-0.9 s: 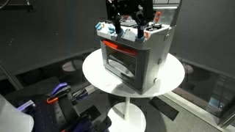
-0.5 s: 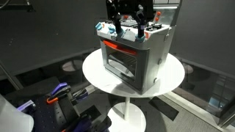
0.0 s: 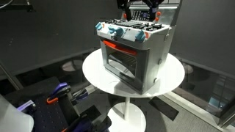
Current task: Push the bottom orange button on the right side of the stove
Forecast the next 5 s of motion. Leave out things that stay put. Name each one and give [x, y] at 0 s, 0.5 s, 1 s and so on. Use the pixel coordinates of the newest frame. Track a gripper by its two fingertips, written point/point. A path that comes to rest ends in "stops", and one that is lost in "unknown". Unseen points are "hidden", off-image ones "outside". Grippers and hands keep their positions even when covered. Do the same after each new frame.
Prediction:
black robot gripper: [129, 20]/[152, 21] [141, 15]/[163, 14] [150, 16]/[171, 15] [155, 18]/[175, 18] [156, 20]/[174, 20] [155, 20]/[174, 21] [155, 20]/[173, 21] [155, 20]/[173, 21] [155, 19]/[174, 20] [151, 15]/[169, 16] [139, 11]/[159, 12]

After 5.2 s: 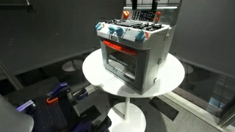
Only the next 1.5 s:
black robot gripper: [134, 9]/[154, 11] [119, 9]/[138, 11] [112, 13]/[130, 15] [112, 14]/[131, 15]

